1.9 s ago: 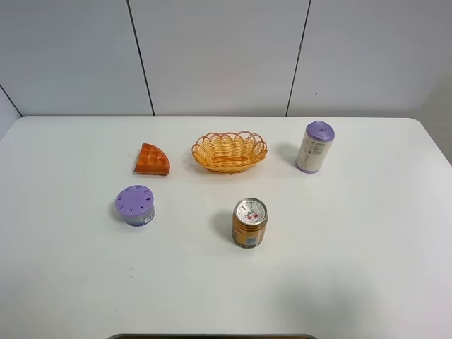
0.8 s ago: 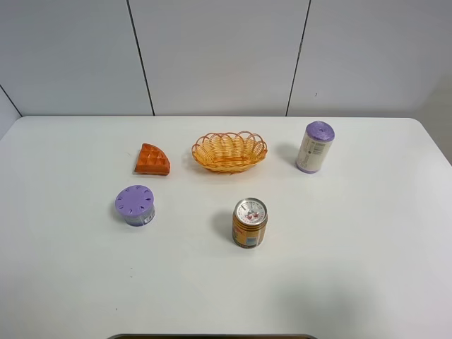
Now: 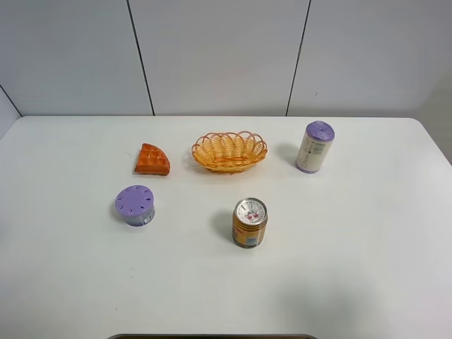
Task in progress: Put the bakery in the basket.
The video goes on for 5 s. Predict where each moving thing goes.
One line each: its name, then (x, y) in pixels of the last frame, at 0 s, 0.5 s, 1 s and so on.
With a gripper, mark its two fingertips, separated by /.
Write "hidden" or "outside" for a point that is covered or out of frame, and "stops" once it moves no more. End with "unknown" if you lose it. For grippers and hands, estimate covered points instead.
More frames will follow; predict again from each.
black robot gripper: outside outside (55, 111)/(108, 112) (95, 118)/(141, 119) (111, 134)/(155, 135) (127, 151)/(168, 151) (132, 159)/(172, 160) (136, 166)/(175, 166) (136, 167)/(175, 167) (136, 166)/(173, 171) (137, 165)/(171, 172)

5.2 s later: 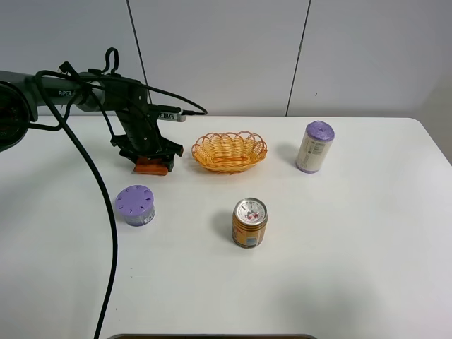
orange-brown waffle wedge: (150, 161) (148, 163) (164, 144) (179, 125) (201, 125) (226, 144) stops
black robot gripper: (137, 165)/(170, 172) (134, 167)/(168, 174) (148, 147)/(184, 154) (163, 128)/(201, 134) (184, 127)/(222, 132) (210, 144)/(245, 148) (210, 145)/(247, 148) (203, 138)/(251, 142) (182, 114)/(229, 123) (117, 96)/(171, 112) (47, 127)/(104, 140)

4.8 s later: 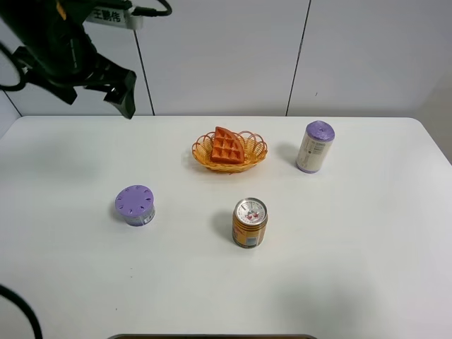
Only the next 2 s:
black robot gripper: (71, 104)/(130, 119) (0, 175)/(51, 187) (0, 234)/(5, 244) outside outside

